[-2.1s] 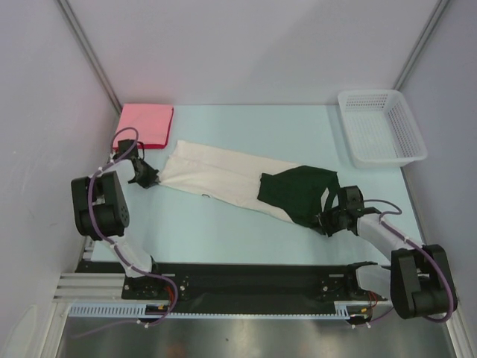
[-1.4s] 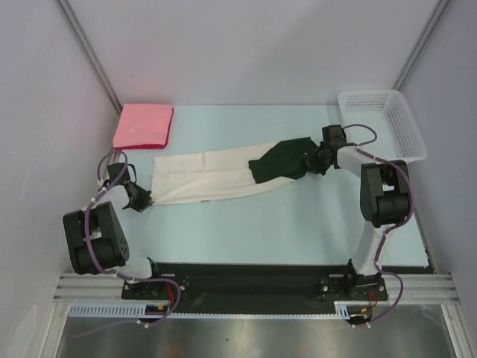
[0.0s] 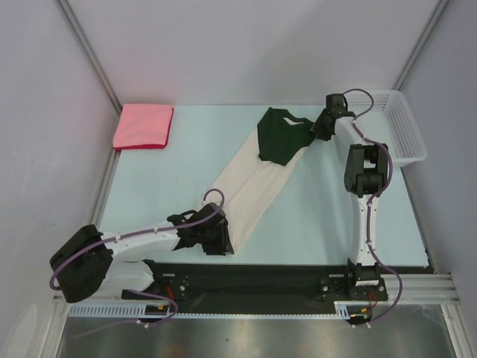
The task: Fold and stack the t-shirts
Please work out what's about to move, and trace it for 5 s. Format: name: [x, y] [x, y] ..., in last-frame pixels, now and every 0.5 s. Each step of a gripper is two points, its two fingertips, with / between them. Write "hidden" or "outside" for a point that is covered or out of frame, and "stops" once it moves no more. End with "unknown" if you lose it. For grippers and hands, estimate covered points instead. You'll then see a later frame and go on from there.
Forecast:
cream and green t-shirt: [255, 177] [250, 179] [250, 179] [250, 179] [250, 179] [255, 182] [263, 183] stops
robot's left gripper: [226, 253]/[233, 252] [222, 208]/[242, 210] [184, 206]/[203, 200] [186, 218]/[204, 213] [198, 218]/[198, 218] [211, 231]/[211, 231] [233, 238]/[233, 238] [222, 235]/[234, 231] [215, 237]/[227, 234] [216, 243]/[226, 242] [217, 248]/[227, 248]
robot's right gripper: [313, 134]/[318, 138] [314, 135]/[324, 141] [301, 126]/[311, 133] [306, 132]/[318, 140] [308, 129]/[316, 134] [301, 119]/[301, 119] [297, 113]/[297, 113] [297, 107]/[308, 113] [283, 165]/[300, 170] [278, 241]/[290, 243] [279, 252]/[290, 254]

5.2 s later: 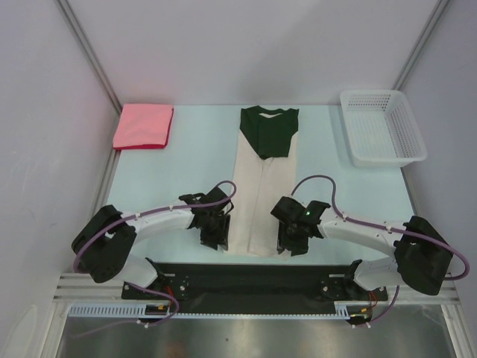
cream and green t-shirt: [263, 183] [263, 183] [263, 183] [263, 183] [263, 183] [265, 184] [265, 180] [267, 162] [266, 156] [267, 156] [265, 162]
robot's left gripper: [218, 248]/[227, 248] [223, 248]/[224, 248] [225, 248]/[225, 248] [222, 248]/[231, 248] [227, 249]/[227, 249] [227, 251]/[227, 251] [232, 245]/[232, 245] [239, 179]/[239, 179] [238, 162]/[238, 162] [240, 163]/[240, 163] [234, 188]/[234, 188]
robot's right gripper: [280, 252]/[291, 253] [283, 250]/[287, 251] [297, 257]/[297, 257] [284, 251]/[293, 254] [287, 252]/[287, 252] [292, 255]/[292, 255] [294, 246]/[294, 246] [299, 189]/[299, 189] [297, 166]/[297, 166] [298, 166]/[298, 166] [293, 196]/[293, 196]

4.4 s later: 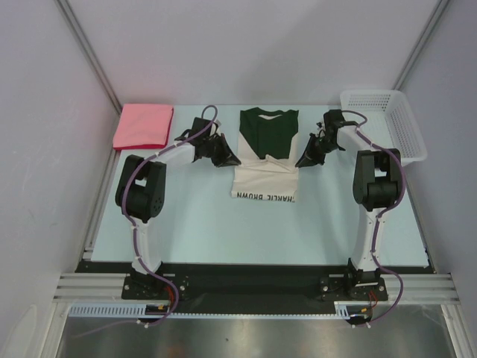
cream and green t-shirt: [267, 155] [265, 158] [265, 176] [266, 188] [266, 194] [266, 189] [267, 176] [267, 168] stops
robot's left gripper: [240, 163]/[240, 163] [233, 178]/[233, 178] [228, 227]/[228, 227] [223, 249]/[223, 249] [227, 262]/[227, 262] [229, 265]/[229, 265] [236, 214]/[236, 214] [243, 176]/[243, 176] [241, 174]/[241, 174] [241, 173]/[241, 172] [229, 164]/[237, 161]
robot's right gripper: [298, 166]/[298, 166] [293, 186]/[293, 186] [297, 236]/[297, 236] [296, 260]/[296, 260] [299, 262]/[299, 262] [300, 267]/[300, 267] [295, 222]/[295, 222] [297, 175]/[297, 175] [296, 174]/[296, 174] [297, 170]/[298, 171] [302, 163]/[307, 165]

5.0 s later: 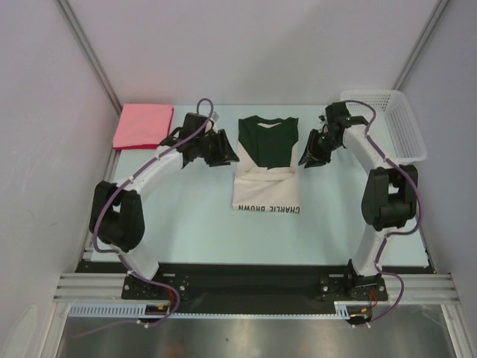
robot's left gripper: [231, 163]/[239, 161] [248, 189]/[256, 188] [246, 163]/[256, 161] [251, 158]/[259, 157] [251, 169]/[258, 167] [245, 168]/[252, 168] [254, 210]/[259, 209] [252, 207]/[257, 206] [250, 208]/[255, 206] [238, 207]/[243, 205] [266, 205]/[271, 203]
robot's right gripper: [300, 164]/[304, 167] [273, 186]/[281, 188] [271, 160]/[280, 162] [282, 159]/[289, 161] [294, 167]/[294, 167] [297, 158]/[301, 160] [271, 214]/[271, 214] [267, 209]/[267, 209] [274, 207]/[274, 207] [293, 206]/[293, 206] [280, 204]/[280, 204]

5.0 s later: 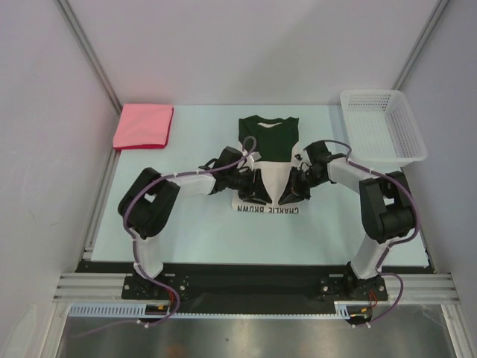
robot's left gripper: [266, 203]/[271, 201] [243, 208]/[248, 206] [233, 191]/[238, 189] [248, 172]/[252, 169] [224, 168]/[234, 163] [224, 213]/[235, 202] [228, 220]/[234, 208] [233, 215]/[237, 204] [235, 213]/[237, 205] [235, 212]/[237, 205] [235, 209]/[235, 209]
robot's right gripper: [279, 203]/[280, 203] [291, 217]/[291, 217] [302, 195]/[303, 196] [290, 173]/[291, 173] [308, 172]/[315, 177] [298, 211]/[305, 224] [298, 215]/[300, 228] [298, 209]/[301, 220] [298, 208]/[300, 217] [297, 206]/[299, 215] [298, 213]/[298, 213]

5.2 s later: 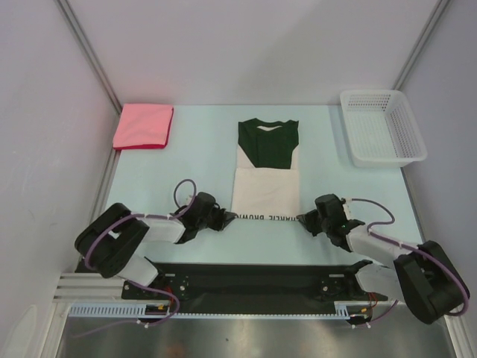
cream and green t-shirt: [267, 170] [262, 197] [261, 194] [260, 185] [259, 175] stops
robot's left gripper: [235, 215]/[235, 215] [232, 245]/[232, 245] [230, 251]/[230, 251] [224, 184]/[224, 184] [224, 151]/[224, 151] [227, 148]/[227, 148] [229, 148]/[229, 148] [226, 150]/[230, 145] [246, 129]/[252, 125] [283, 155]/[284, 154] [285, 148]/[286, 148]
robot's right gripper: [299, 218]/[299, 218] [301, 243]/[301, 243] [301, 246]/[301, 246] [300, 180]/[300, 180] [290, 142]/[290, 142] [288, 145]/[288, 145] [288, 147]/[288, 147] [290, 142]/[294, 147] [290, 152]/[295, 156] [283, 171]/[283, 171] [291, 186]/[292, 187]

